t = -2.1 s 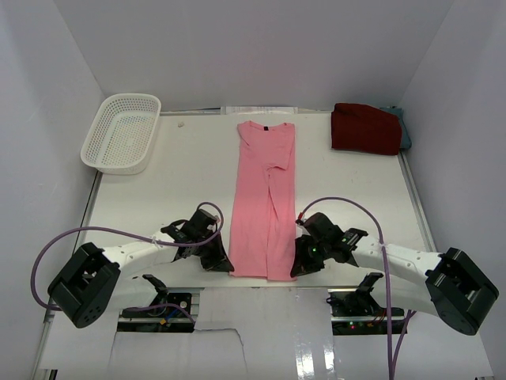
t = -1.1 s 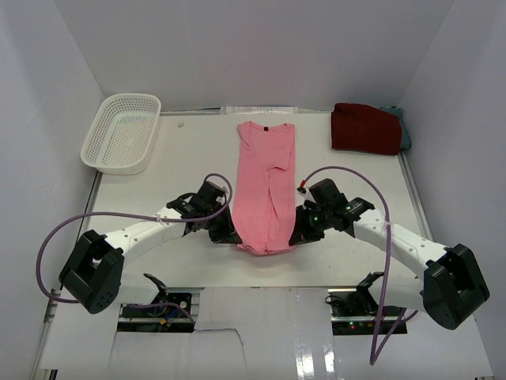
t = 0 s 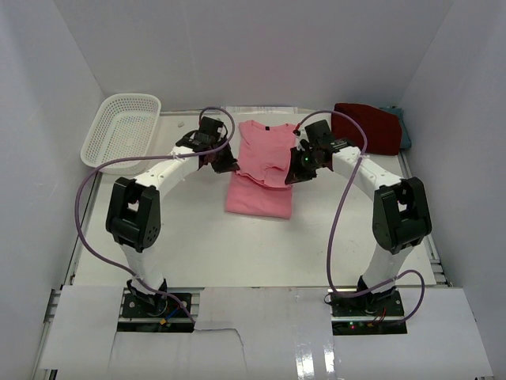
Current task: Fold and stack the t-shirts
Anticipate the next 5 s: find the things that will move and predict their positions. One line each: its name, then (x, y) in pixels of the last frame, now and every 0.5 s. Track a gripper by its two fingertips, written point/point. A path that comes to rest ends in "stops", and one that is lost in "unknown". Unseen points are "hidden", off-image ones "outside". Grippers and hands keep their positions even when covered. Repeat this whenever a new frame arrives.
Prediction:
robot's left gripper: (238, 168)/(238, 168) (241, 166)/(241, 166) (241, 162)/(241, 162) (239, 162)/(239, 162) (227, 157)/(245, 147) (218, 161)/(238, 150) (242, 189)/(242, 189) (258, 192)/(258, 192) (257, 197)/(257, 197) (260, 197)/(260, 197) (262, 198)/(262, 198)
robot's right gripper: (287, 182)/(287, 182) (287, 176)/(287, 176) (287, 173)/(287, 173) (287, 168)/(287, 168) (285, 161)/(294, 162) (287, 169)/(295, 169) (274, 186)/(274, 186) (258, 187)/(258, 187) (257, 186)/(257, 186) (255, 173)/(255, 173) (257, 136)/(257, 136)

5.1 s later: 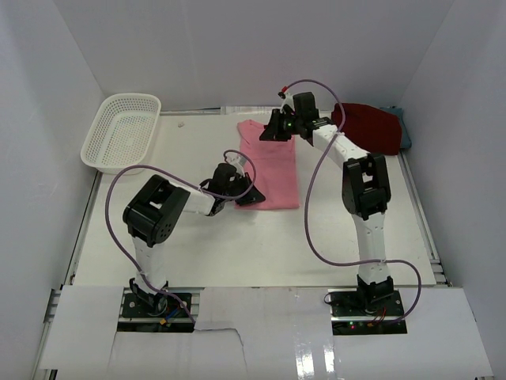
pink t-shirt: (268, 167) (268, 175) (266, 177) (266, 177) (266, 177) (266, 177) (266, 177) (266, 177) (266, 177) (268, 178) (269, 191)
robot's left gripper: (264, 199)/(264, 199) (266, 208)/(266, 208) (240, 205)/(250, 201) (228, 218)/(240, 213) (221, 218)/(231, 213) (220, 219)/(231, 213) (229, 215)/(241, 209) (234, 217)/(238, 215) (235, 218)/(242, 215) (243, 216)/(243, 216) (244, 237)/(244, 237)
robot's right gripper: (260, 139)/(262, 139) (288, 190)/(300, 190) (300, 217)/(310, 222) (296, 213)/(305, 220) (285, 211)/(292, 216) (293, 216)/(294, 216) (294, 217)/(294, 217) (294, 217)/(294, 217) (294, 217)/(294, 217) (296, 218)/(296, 218) (301, 230)/(301, 230)

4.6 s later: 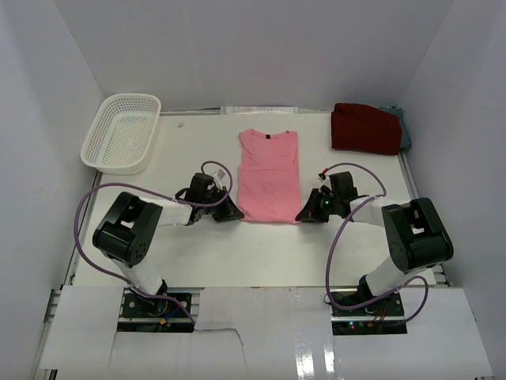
pink t-shirt: (269, 178) (268, 196) (265, 204) (264, 198) (263, 190) (263, 186) (260, 179) (260, 171) (261, 162) (263, 155) (264, 150)
robot's left gripper: (243, 217)/(243, 217) (244, 245)/(244, 245) (237, 252)/(237, 252) (237, 234)/(237, 234) (234, 204)/(234, 204) (240, 179)/(240, 179) (230, 170)/(230, 170) (231, 157)/(231, 157) (231, 146)/(231, 146) (237, 132)/(237, 132) (243, 127)/(243, 127)
robot's right gripper: (297, 219)/(297, 219) (303, 236)/(303, 236) (303, 244)/(303, 244) (302, 231)/(302, 231) (293, 199)/(293, 199) (285, 174)/(285, 174) (283, 160)/(283, 160) (283, 155)/(283, 155) (284, 145)/(284, 145) (287, 138)/(287, 138) (291, 131)/(291, 131)

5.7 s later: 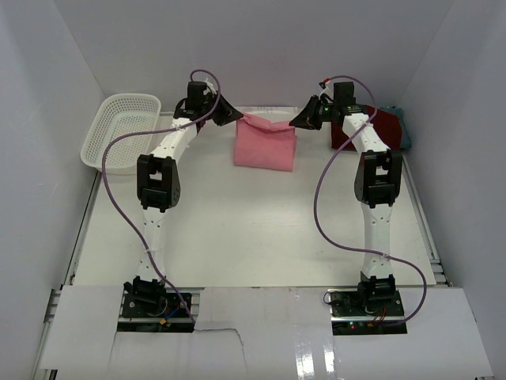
pink t-shirt: (266, 144) (267, 147) (268, 146) (268, 146) (268, 146) (267, 147) (268, 166) (267, 176) (265, 181) stops
robot's left gripper: (242, 116)/(242, 116) (244, 127)/(245, 126) (238, 130)/(249, 118) (245, 119)/(251, 114) (268, 143)/(268, 143) (264, 157)/(264, 157) (266, 176)/(266, 176) (263, 191)/(263, 191) stops
robot's right gripper: (290, 124)/(290, 124) (293, 130)/(293, 130) (294, 122)/(300, 126) (293, 129)/(293, 129) (274, 144)/(274, 144) (277, 159)/(277, 159) (279, 172)/(286, 176) (294, 185)/(298, 185) (289, 196)/(304, 199) (283, 188)/(295, 194) (281, 183)/(291, 188)

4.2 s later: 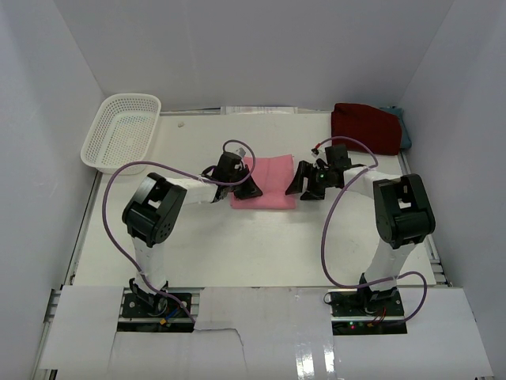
pink t-shirt: (264, 183) (263, 183) (263, 183) (263, 183) (263, 180) (271, 163) (289, 143) (308, 133) (331, 123) (350, 118) (361, 120)
robot's left gripper: (261, 193)/(261, 193) (261, 194)/(261, 194) (261, 194)/(261, 194) (261, 194)/(261, 194) (253, 164)/(273, 159) (232, 182)/(253, 176) (224, 192)/(246, 186) (224, 196)/(245, 190) (224, 201)/(246, 194) stops
robot's right gripper: (286, 193)/(300, 198) (281, 183)/(292, 189) (281, 184)/(290, 188) (282, 188)/(282, 188) (283, 181)/(283, 181) (290, 160)/(290, 160) (306, 136)/(306, 136) (321, 123)/(321, 123) (353, 106)/(353, 106) (364, 104)/(364, 104) (386, 123)/(386, 123)

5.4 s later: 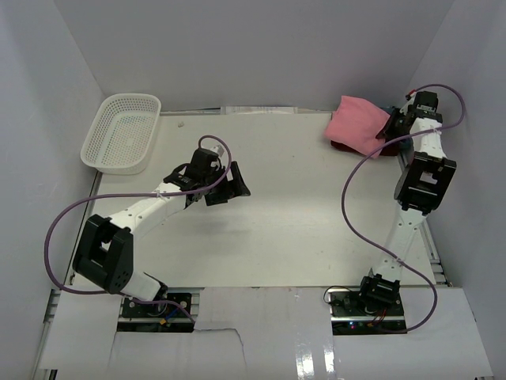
pink t-shirt: (358, 126) (360, 124) (364, 120) (368, 118) (367, 120) (361, 124) stops
robot's left gripper: (228, 200)/(250, 193) (228, 200)/(250, 193) (231, 198)/(252, 191) (231, 198)/(252, 191) (231, 198)/(252, 191) (231, 198)/(252, 192) (231, 199)/(252, 192) (229, 198)/(250, 191) (229, 199)/(250, 192) (224, 195)/(246, 188) (202, 186)/(226, 180)
robot's right gripper: (377, 137)/(380, 138) (378, 127)/(378, 128) (389, 115)/(389, 115) (394, 116)/(395, 116) (397, 116)/(398, 116) (382, 114)/(402, 118) (358, 109)/(378, 110) (360, 124)/(360, 124) (358, 124)/(358, 124) (342, 111)/(352, 112) (321, 163)/(348, 163)

